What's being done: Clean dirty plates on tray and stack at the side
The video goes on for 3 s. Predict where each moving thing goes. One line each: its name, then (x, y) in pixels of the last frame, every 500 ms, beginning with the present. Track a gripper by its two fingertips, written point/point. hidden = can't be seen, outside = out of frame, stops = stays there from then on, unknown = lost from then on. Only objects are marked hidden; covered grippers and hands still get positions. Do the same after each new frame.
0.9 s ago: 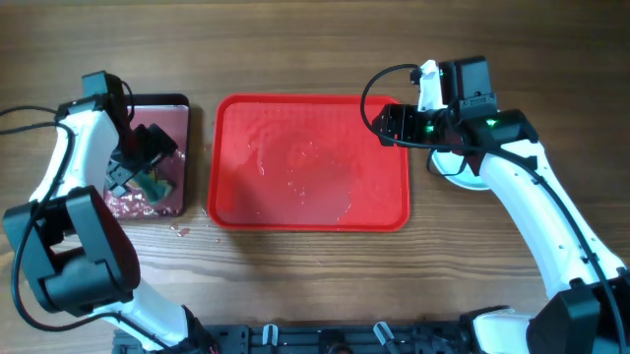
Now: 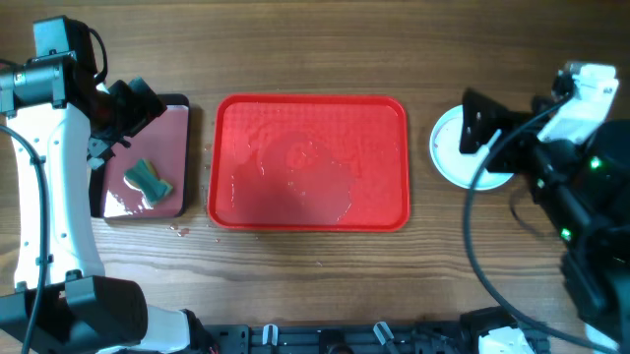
robot's left gripper: (117, 149)/(160, 114) (117, 149)/(161, 114) (117, 149)/(161, 114) (135, 135)/(188, 120) (164, 183)/(214, 181) (169, 189)/(218, 186) (169, 189)/(218, 186)
robot's right gripper: (466, 90)/(532, 96) (434, 181)/(486, 176) stops

